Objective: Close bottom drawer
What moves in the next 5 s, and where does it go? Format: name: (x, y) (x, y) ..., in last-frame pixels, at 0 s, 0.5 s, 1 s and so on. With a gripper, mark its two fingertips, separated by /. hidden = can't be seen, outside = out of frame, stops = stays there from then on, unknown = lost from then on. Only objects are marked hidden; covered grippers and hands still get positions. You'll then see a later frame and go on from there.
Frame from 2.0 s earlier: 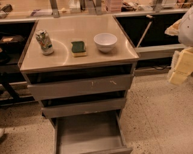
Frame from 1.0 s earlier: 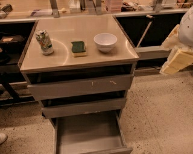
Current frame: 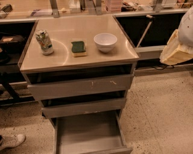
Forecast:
robot gripper with yellow fingers: (160, 58)/(161, 61) (161, 81)/(162, 84) (161, 111)/(162, 115) (162, 117)/(162, 120) (158, 127)/(158, 130) (153, 139)/(152, 142) (149, 147)/(149, 151) (143, 152)/(144, 153) (135, 153)/(136, 153) (133, 153)/(133, 153) (130, 153)/(130, 153)

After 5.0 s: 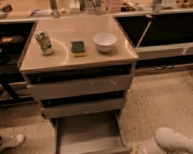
robot gripper with yellow fingers: (130, 153)/(130, 153) (128, 153)/(129, 153) (127, 153)/(128, 153) (125, 153)/(126, 153) (123, 153)/(124, 153) (121, 153)/(122, 153) (119, 153)/(119, 153) (118, 153)/(118, 153) (116, 153)/(117, 153) (115, 153)/(115, 153) (113, 152)/(113, 153)

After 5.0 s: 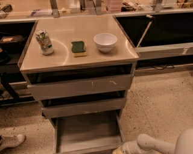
gray wooden drawer: (89, 132) (89, 131) (88, 130) (88, 127) (88, 124) (87, 122) (87, 119) (86, 115) (86, 113) (86, 112) (86, 110)
robot gripper with yellow fingers: (113, 152)/(113, 153) (112, 151)/(113, 152) (112, 149)/(112, 151) (111, 145)/(112, 147) (111, 142)/(111, 144) (110, 138)/(110, 140) (106, 134)/(106, 136) (104, 132)/(104, 134) (102, 129)/(102, 131) (99, 126)/(99, 129) (97, 124)/(97, 126)

